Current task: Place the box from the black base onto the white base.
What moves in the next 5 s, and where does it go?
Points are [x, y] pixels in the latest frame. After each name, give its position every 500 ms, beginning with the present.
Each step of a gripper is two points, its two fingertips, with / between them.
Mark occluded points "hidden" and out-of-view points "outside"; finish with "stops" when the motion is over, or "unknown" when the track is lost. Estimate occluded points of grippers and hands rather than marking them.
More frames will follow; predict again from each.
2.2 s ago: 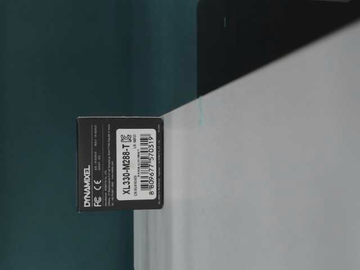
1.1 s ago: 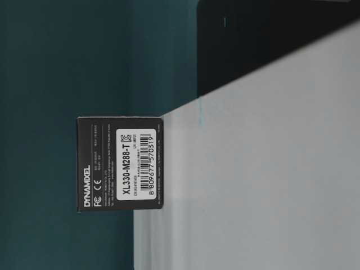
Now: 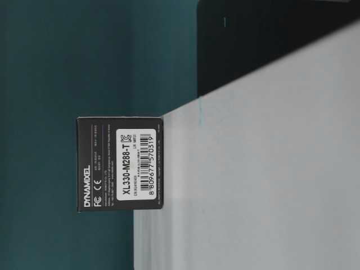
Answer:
black and white Dynamixel box: [327, 0] [327, 0] [327, 0] [318, 0] [303, 0] [227, 0] [25, 20] [3, 124] [51, 164] [107, 192] [116, 187]
black robot gripper: outside [31, 0]/[31, 0] [58, 18]/[61, 0] [81, 26]/[93, 0] [90, 19]/[112, 0] outside outside outside outside [155, 147]/[170, 154] [156, 140]/[179, 142]

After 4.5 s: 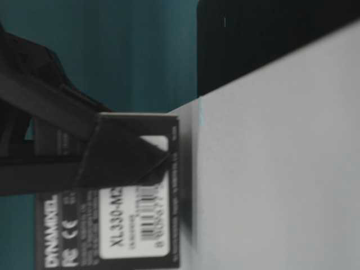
black and white Dynamixel box: [107, 192] [116, 187] [125, 181] [124, 179] stops
black robot gripper: [155, 147]/[170, 154] [156, 140]/[179, 142] [157, 132]/[188, 129] outside outside outside outside outside outside outside outside

